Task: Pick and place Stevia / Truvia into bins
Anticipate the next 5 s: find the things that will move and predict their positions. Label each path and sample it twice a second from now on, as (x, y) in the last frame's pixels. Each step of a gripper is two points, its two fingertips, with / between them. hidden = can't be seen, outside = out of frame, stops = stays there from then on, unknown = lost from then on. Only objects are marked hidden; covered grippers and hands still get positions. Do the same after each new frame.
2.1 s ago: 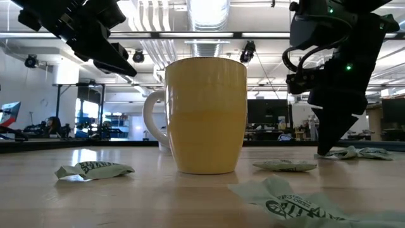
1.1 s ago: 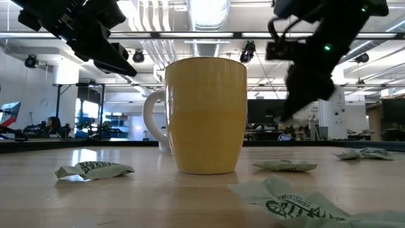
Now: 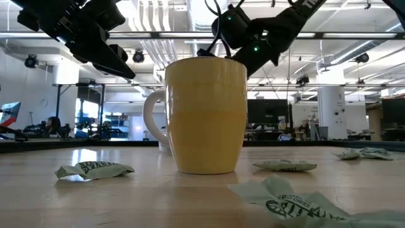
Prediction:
green sweetener packet: (95, 170) (95, 170) (95, 170) (95, 170) (95, 170) (95, 170) (83, 168) (122, 122) (154, 84) hidden hidden
robot's left gripper: (133, 76)/(126, 71) (132, 77)/(126, 71) (100, 92)/(83, 83) (89, 106)/(52, 99) (98, 159)/(60, 164) (95, 180)/(56, 189) (73, 177)/(66, 179) (119, 112)/(119, 112) (156, 87)/(156, 87) (175, 116)/(174, 116) (176, 124)/(176, 125)
robot's right gripper: (191, 110)/(191, 110) (190, 108)/(194, 107) (212, 74)/(213, 75) (232, 66)/(231, 68) stops

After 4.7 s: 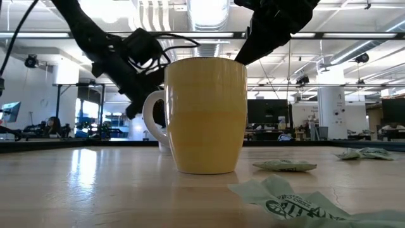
robot's left gripper: (176, 127)/(176, 127) (175, 122)/(174, 124) (154, 99)/(153, 99) (134, 88)/(128, 82) (137, 81)/(131, 75) stops
robot's right gripper: (234, 67)/(234, 68) (235, 69)/(235, 69) (283, 100)/(284, 100) (324, 135)/(326, 133) (350, 140)/(352, 138) (344, 139)/(346, 137) (352, 147)/(356, 143) (351, 153)/(358, 149) (351, 156)/(353, 154) (330, 144)/(330, 144) (248, 100)/(248, 100)

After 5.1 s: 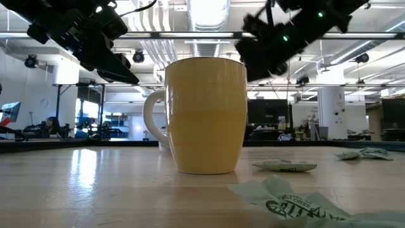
robot's left gripper: (136, 82)/(130, 76) (135, 83)/(129, 78) (134, 85)/(127, 80) (127, 88)/(119, 82) (75, 85)/(54, 72) outside outside outside outside outside outside
robot's right gripper: (232, 85)/(232, 85) (190, 93)/(190, 93) (184, 120)/(184, 120) (191, 104)/(196, 103) (218, 65)/(221, 65) (235, 64)/(236, 64) (233, 61)/(234, 62) (231, 59)/(232, 60) (229, 58)/(231, 59) (232, 64)/(233, 64) (231, 63)/(232, 63)

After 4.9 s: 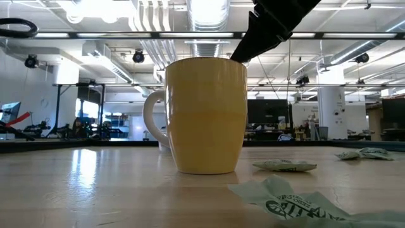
robot's left gripper: outside outside outside outside (41, 89)/(41, 89) (153, 66)/(153, 66) (175, 79)/(175, 79) (173, 98)/(173, 98) (172, 106)/(172, 106) (170, 110)/(170, 110) (177, 128)/(177, 128)

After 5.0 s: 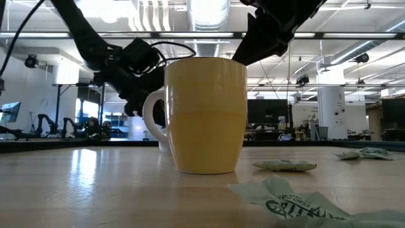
green sweetener packet: (348, 155) (348, 155) (348, 155) (348, 155) (348, 155) (348, 155) (349, 155) (350, 155) (340, 155) (337, 155) (336, 155)
robot's left gripper: (177, 128)/(177, 128) (177, 128)/(176, 129) (174, 111)/(171, 112) (152, 94)/(148, 89) (126, 98)/(115, 90) (129, 95)/(117, 88) (131, 92)/(120, 85) stops
robot's right gripper: (232, 66)/(234, 67) (234, 69)/(235, 70) (236, 73)/(237, 74) (295, 113)/(296, 113) (332, 139)/(333, 138) (346, 144)/(346, 143) (355, 149)/(350, 147) (360, 161)/(356, 158) (346, 157)/(346, 157) (338, 153)/(338, 153) (332, 148)/(332, 148)

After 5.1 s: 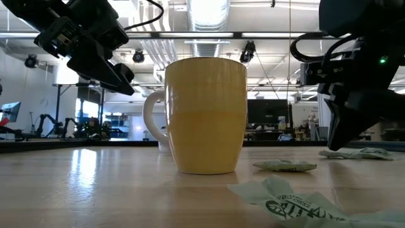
green sweetener packet: (336, 155) (336, 154) (337, 154) (331, 153) (328, 153) (328, 153) (328, 154) (327, 153) (302, 144) (275, 135) hidden
robot's right gripper: (332, 149)/(332, 148) (329, 153)/(326, 148) (331, 154)/(330, 153) (322, 148)/(322, 148) (299, 127)/(299, 127) (314, 145)/(316, 140) (316, 155)/(320, 149) (316, 157)/(318, 155) (299, 153)/(299, 153) (231, 111)/(231, 111) (188, 98)/(188, 98)

